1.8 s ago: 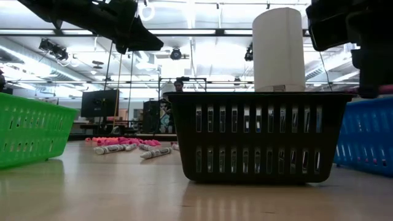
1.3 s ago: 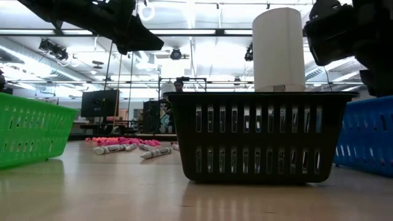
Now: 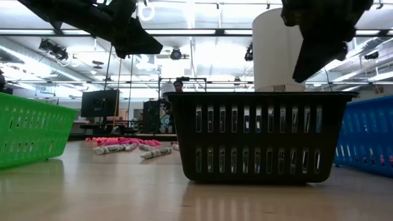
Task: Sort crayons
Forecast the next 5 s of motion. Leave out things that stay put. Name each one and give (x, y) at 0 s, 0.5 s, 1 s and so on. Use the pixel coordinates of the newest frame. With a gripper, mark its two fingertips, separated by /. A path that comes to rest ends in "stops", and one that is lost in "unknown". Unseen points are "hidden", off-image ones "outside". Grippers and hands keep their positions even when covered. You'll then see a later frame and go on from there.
white crayon: (146, 147) (146, 147) (146, 147) (146, 147) (146, 147) (146, 147) (145, 147) (130, 104) (90, 69) (40, 71) (26, 72)
white crayon: (110, 148) (110, 148) (110, 148) (110, 148) (108, 148) (105, 148) (79, 150) hidden hidden hidden hidden
white crayon: (131, 147) (131, 147) (131, 147) (131, 147) (131, 147) (131, 148) (124, 147) stops
robot's left gripper: (160, 51)/(162, 48) (170, 58)/(173, 53) (181, 95)/(182, 93) (161, 126)/(156, 126) (151, 150)/(140, 151) (150, 152)/(139, 154) (144, 154)/(143, 154) (146, 118)/(145, 118) (112, 51)/(111, 48) (74, 75)/(74, 72) (52, 90)/(55, 87)
robot's right gripper: (295, 79)/(297, 82) (297, 86)/(299, 85) (288, 84)/(290, 85) (263, 65)/(265, 66) (259, 68)/(261, 69) (259, 68)/(260, 69) (259, 68)/(260, 69) (259, 68)/(260, 69) (246, 49)/(249, 50) (242, 28)/(244, 29) (242, 27)/(244, 28)

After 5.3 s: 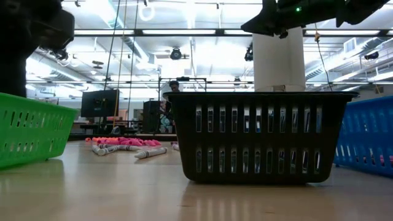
white crayon: hidden hidden hidden hidden hidden hidden hidden hidden (85, 82) (69, 57) (38, 67)
robot's left gripper: (18, 119)/(21, 117) (11, 88)/(7, 77) outside (40, 96)/(14, 99) (53, 122)/(31, 125) (45, 141)/(24, 143) (33, 151)/(20, 153) (34, 144)/(31, 144) (84, 86)/(82, 86) (39, 65)/(37, 63) outside
robot's right gripper: (241, 28)/(244, 29) (241, 28)/(243, 29) (240, 31)/(242, 32) (240, 34)/(241, 36) (240, 34)/(241, 36) (241, 39)/(242, 41) (241, 40)/(242, 42) (240, 39)/(242, 41) (240, 39)/(242, 41) (240, 37)/(241, 39) (239, 33)/(240, 35)

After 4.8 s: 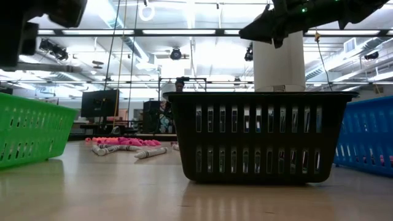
white crayon: (121, 147) (121, 147) (121, 147) (121, 147) (121, 147) (121, 147) (121, 147) (121, 147) (121, 147) (120, 144) (115, 128)
robot's left gripper: (6, 70)/(6, 66) outside outside outside (21, 63)/(14, 46) (83, 81)/(83, 73) (108, 102)/(107, 99) (121, 127)/(114, 130) (119, 139)/(110, 142) (117, 146)/(109, 148) (109, 153)/(108, 153)

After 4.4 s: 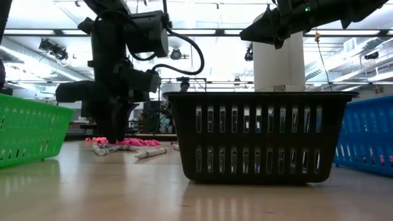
white crayon: (121, 147) (116, 131) (112, 115) (107, 99) (80, 56) (22, 91) hidden hidden hidden hidden hidden
robot's left gripper: (120, 142)/(112, 144) (111, 153)/(107, 154) (107, 142)/(106, 142) (101, 98)/(101, 98) (70, 60)/(70, 60) outside outside outside (20, 84)/(11, 72) (103, 84)/(101, 81) (146, 93)/(144, 93)
robot's right gripper: (240, 34)/(241, 37) (240, 34)/(241, 37) (240, 34)/(241, 37) (240, 33)/(241, 36) (240, 30)/(240, 33) (240, 20)/(240, 24) stops

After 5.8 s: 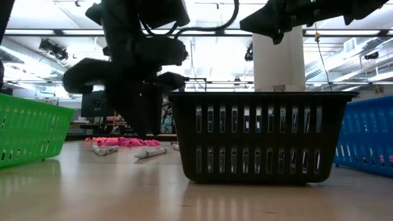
green plastic basket: (29, 130) (29, 130) (28, 120) (28, 128) stops
robot's left gripper: (156, 134)/(142, 137) (164, 138)/(144, 144) (160, 151)/(141, 157) (163, 137)/(143, 143) (155, 140)/(136, 144) (162, 131)/(143, 135) (158, 148)/(141, 150) (142, 157)/(142, 157) (154, 127)/(154, 127) (157, 145)/(138, 146) (154, 157)/(134, 157)

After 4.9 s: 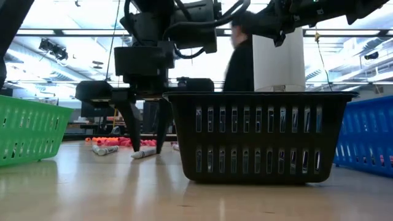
white crayon: (146, 152) (144, 153) (137, 146) (130, 139) (105, 114) (69, 78) (32, 42) hidden hidden hidden hidden
robot's left gripper: (155, 155)/(135, 155) (144, 159)/(141, 159) (146, 152)/(144, 153) (134, 143)/(132, 143) (135, 105)/(133, 105) (92, 59)/(90, 59) (16, 48)/(13, 47) outside (6, 119)/(6, 119) outside (85, 78)/(73, 77)
robot's right gripper: (242, 25)/(242, 29) (242, 26)/(242, 29) (242, 25)/(242, 29) (242, 24)/(242, 28) (242, 21)/(242, 26) (242, 18)/(242, 23) (242, 7)/(241, 11) stops

